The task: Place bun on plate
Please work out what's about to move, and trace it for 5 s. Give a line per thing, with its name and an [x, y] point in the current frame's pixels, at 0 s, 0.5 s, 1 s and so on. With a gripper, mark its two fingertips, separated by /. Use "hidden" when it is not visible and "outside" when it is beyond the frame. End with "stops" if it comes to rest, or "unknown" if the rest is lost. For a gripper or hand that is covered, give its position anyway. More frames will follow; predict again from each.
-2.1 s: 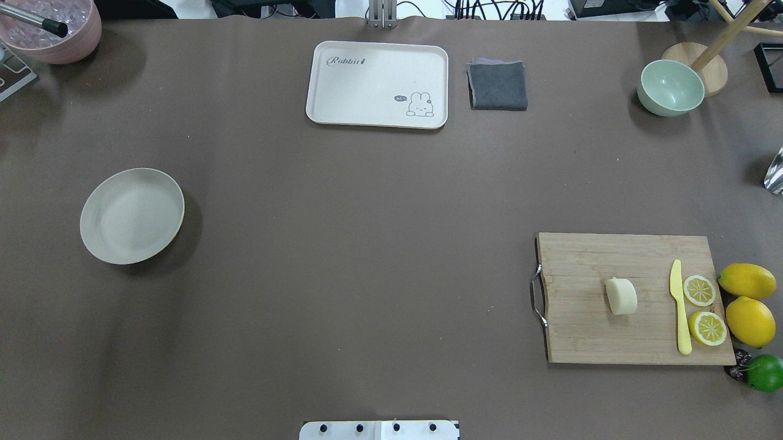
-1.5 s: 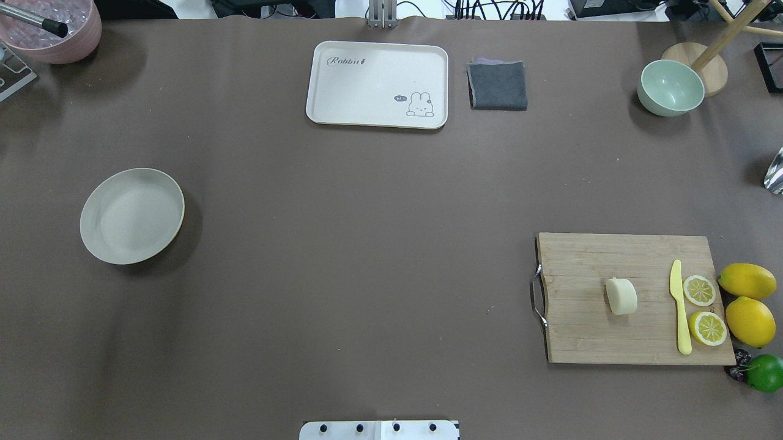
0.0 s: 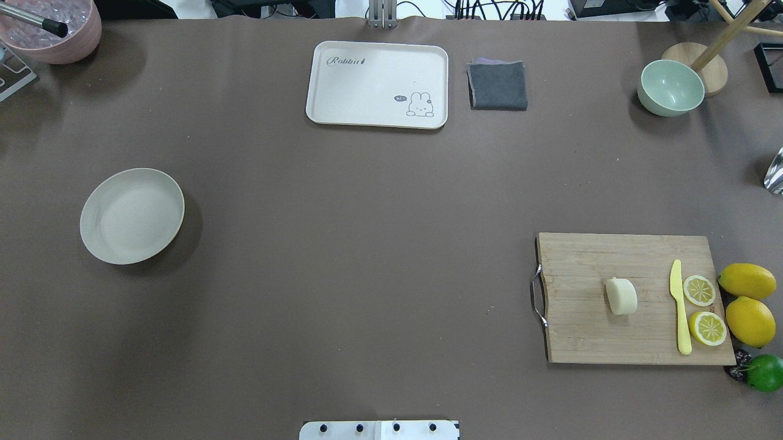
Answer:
round cream plate: [132, 216] [132, 216] [132, 216] [132, 216] [132, 216] [132, 216] [132, 216] [132, 216] [135, 216] [154, 201] [219, 176]
robot's left gripper: outside outside outside outside outside [24, 200]/[61, 199] [62, 213]/[95, 211] [71, 213]/[99, 212] [84, 211]/[101, 210] [104, 202]/[105, 202] [161, 176]/[161, 175]

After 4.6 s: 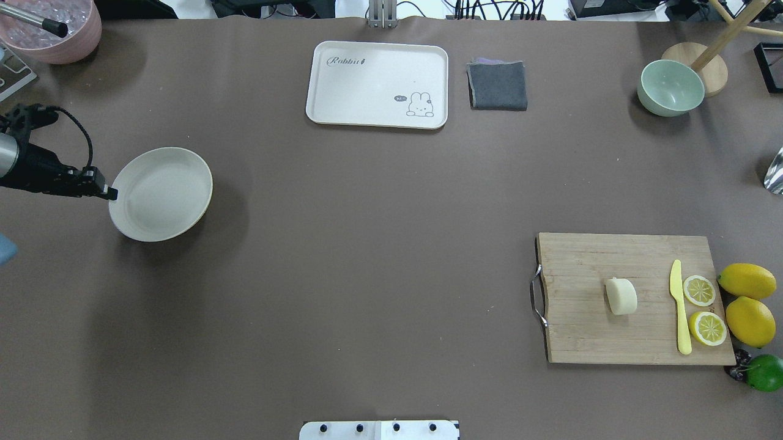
round cream plate: [160, 194] [238, 170] [326, 188] [360, 211] [377, 235] [393, 258] stops
robot's left gripper: [111, 196]/[112, 196] [187, 177]/[188, 177] [291, 203]/[292, 203] [338, 239]/[340, 239] [342, 251]/[343, 250] [338, 259]/[340, 258] [323, 251]/[357, 244] [253, 187]/[300, 176] [83, 105]/[136, 110] outside/[8, 93] outside
robot's right gripper: outside outside outside outside outside outside [764, 187]/outside [700, 203]/[752, 203] [625, 231]/[676, 233] [594, 263]/[643, 265] [600, 288]/[648, 286]

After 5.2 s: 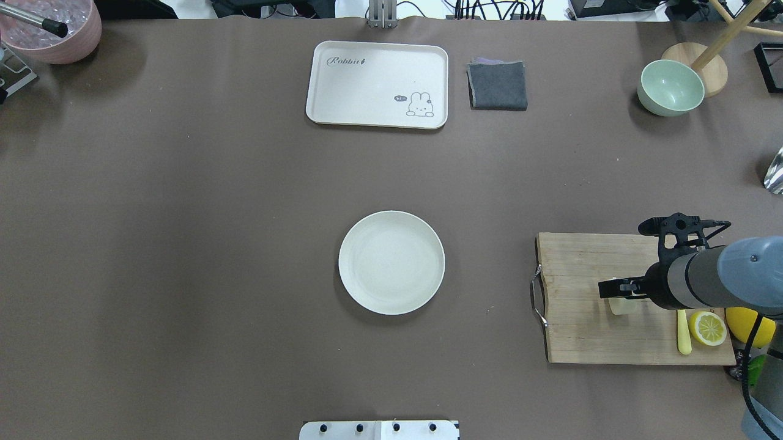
small white bun: [621, 296] [621, 296] [610, 292] [576, 279] [494, 266] [424, 263] [378, 260] [371, 260] [362, 260] stops
robot's right gripper: [603, 291]/[650, 289] [604, 297]/[639, 295] [608, 298]/[617, 297] [560, 280]/[566, 280] [487, 267]/[492, 267] [398, 261]/[402, 261] [381, 259]/[397, 260] [362, 256]/[408, 259] [359, 254]/[407, 257] [403, 203]/[452, 203] [538, 127]/[588, 121]

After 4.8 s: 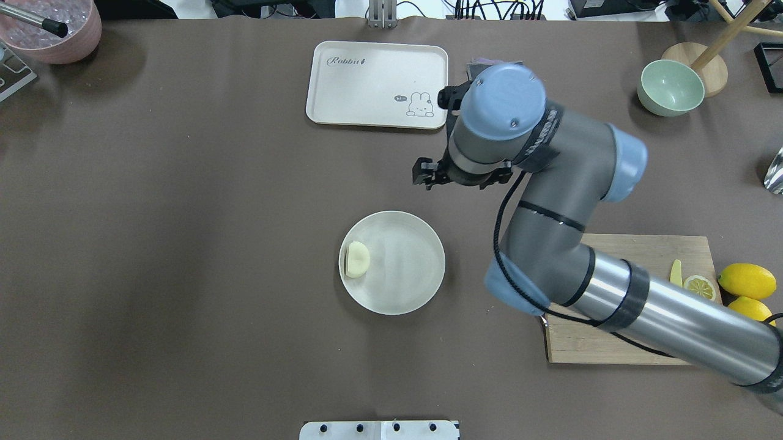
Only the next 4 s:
robot's right gripper: [466, 162]/[516, 159] [636, 98]/[687, 88] outside outside outside outside outside stops

